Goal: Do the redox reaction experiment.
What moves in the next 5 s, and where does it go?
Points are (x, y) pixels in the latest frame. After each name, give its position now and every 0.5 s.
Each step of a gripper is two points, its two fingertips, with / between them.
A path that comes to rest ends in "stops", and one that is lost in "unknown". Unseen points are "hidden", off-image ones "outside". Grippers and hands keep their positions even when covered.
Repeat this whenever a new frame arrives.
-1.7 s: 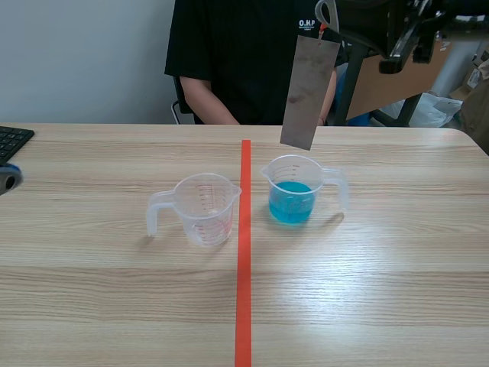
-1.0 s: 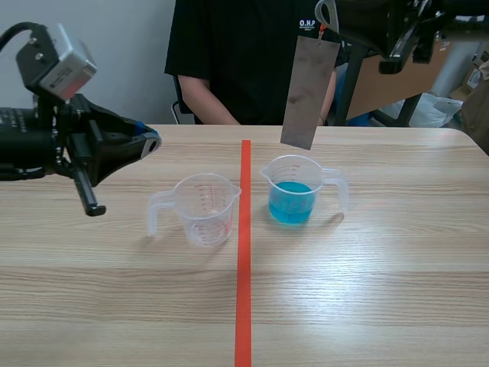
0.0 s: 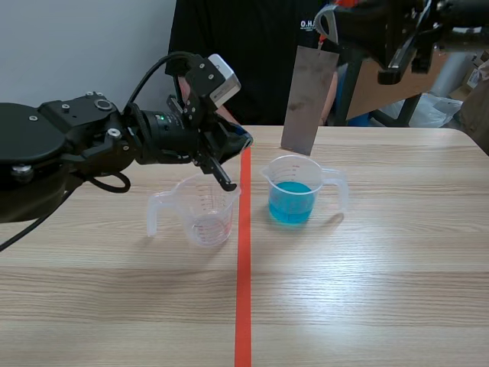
grey metal plate with red clip: (308, 99) (308, 100) (309, 100) (309, 100) (309, 100) (309, 100) (309, 100) (309, 100) (303, 99) (286, 92) (248, 91)
robot's left gripper: (244, 136)/(244, 136) (256, 145)/(256, 145) (259, 146)/(259, 146) (259, 146)/(259, 146) (261, 145)/(261, 145) (261, 141)/(261, 141) (153, 171)/(153, 171) outside outside outside outside
robot's right gripper: (324, 18)/(325, 17) (324, 21)/(325, 20) (324, 21)/(325, 20) (324, 21)/(325, 20) (324, 21)/(325, 20) (324, 21)/(325, 20) (324, 21)/(325, 20) (324, 21)/(325, 20) (318, 20)/(319, 19) outside (252, 5)/(253, 4)

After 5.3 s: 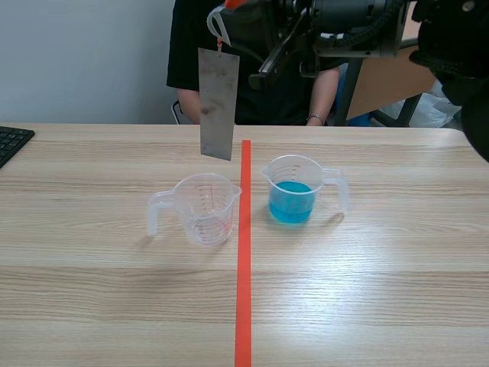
grey metal plate with red clip: (218, 102) (192, 113) (188, 128) (191, 142) (203, 156) (212, 183) (207, 198) (198, 210) (194, 215) stops
robot's left gripper: outside outside outside outside outside outside outside outside outside outside outside/(17, 245)
robot's right gripper: (216, 21)/(217, 20) (178, 43)/(179, 41) (172, 51)/(173, 50) (178, 77)/(179, 76) (193, 96)/(194, 94) (208, 130)/(209, 129) (200, 155)/(213, 133) (134, 178)/(173, 128) (193, 162)/(226, 109) (288, 205)/(312, 134) (312, 221)/(340, 144)

